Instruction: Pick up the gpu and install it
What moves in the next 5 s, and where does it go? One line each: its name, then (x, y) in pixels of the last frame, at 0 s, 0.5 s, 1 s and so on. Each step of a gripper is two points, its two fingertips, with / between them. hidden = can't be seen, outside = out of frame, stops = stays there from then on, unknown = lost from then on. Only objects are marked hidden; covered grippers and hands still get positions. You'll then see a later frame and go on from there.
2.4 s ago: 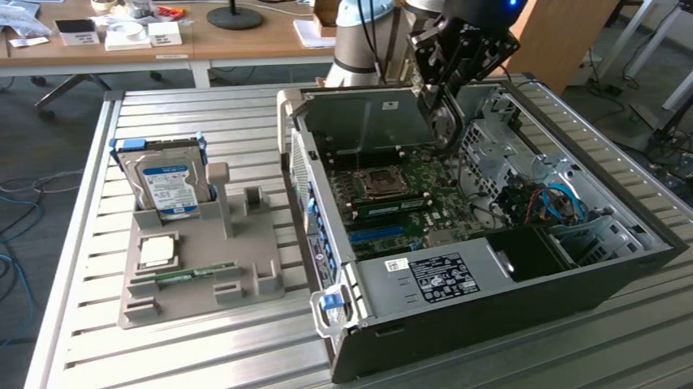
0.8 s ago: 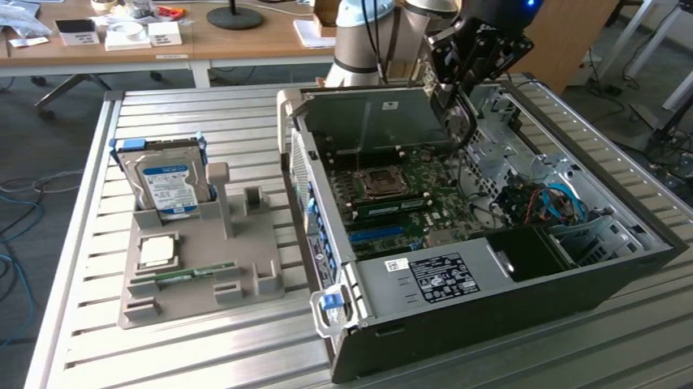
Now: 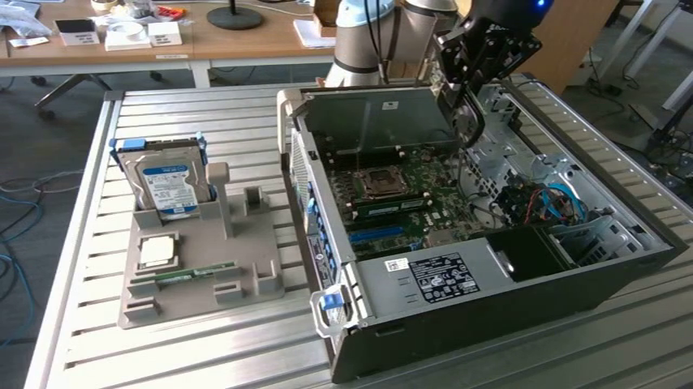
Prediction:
graphics card with black fan: (456, 96) (459, 96) (462, 95) (464, 95) (467, 95) (471, 95) (476, 94) (481, 93) (485, 93) stops
gripper: (466, 95)/(455, 96) (471, 94)/(460, 96) (473, 94)/(462, 95) (474, 94)/(462, 95) (477, 94)/(466, 95) (481, 93)/(470, 95) (487, 93)/(476, 94) (493, 92)/(482, 93) (499, 91)/(488, 93) stops

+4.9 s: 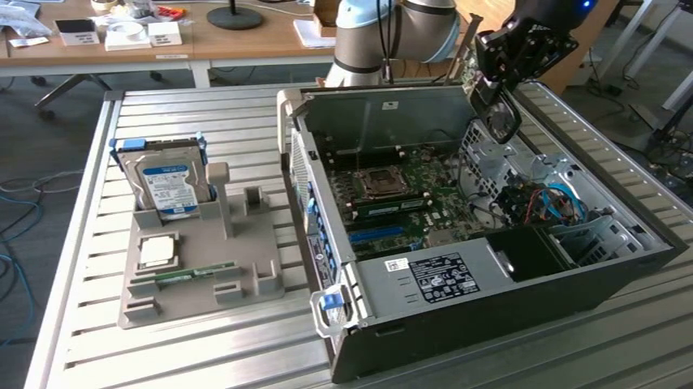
graphics card with black fan: (489, 92) (491, 92) (496, 92) (500, 91) (502, 91) (503, 91) (505, 91) stops
gripper: (502, 91)/(491, 92) (504, 91)/(493, 92) (508, 90)/(498, 92) (513, 90)/(502, 91) (515, 90)/(505, 91) (515, 90)/(505, 91) (516, 90)/(506, 91) (519, 89)/(509, 90) stops

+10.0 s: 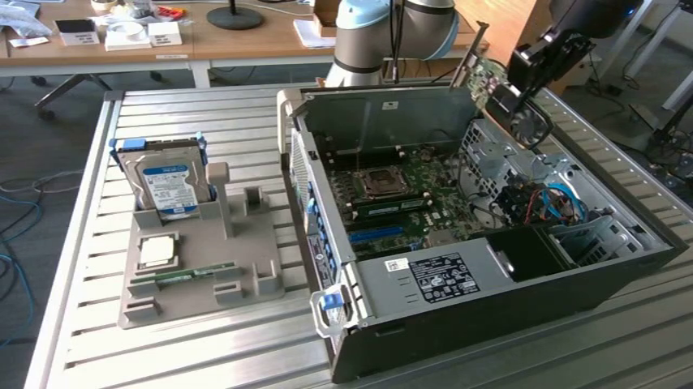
graphics card with black fan: (506, 98) (504, 99) (501, 99) (499, 99) (498, 100) (495, 100) (493, 102) (491, 103) (489, 105) stops
gripper: (523, 97)/(514, 100) (521, 97)/(513, 101) (519, 97)/(512, 101) (518, 98)/(512, 102) (517, 98)/(511, 103) (515, 99)/(510, 104) (513, 100)/(510, 106) (512, 100)/(510, 107) stops

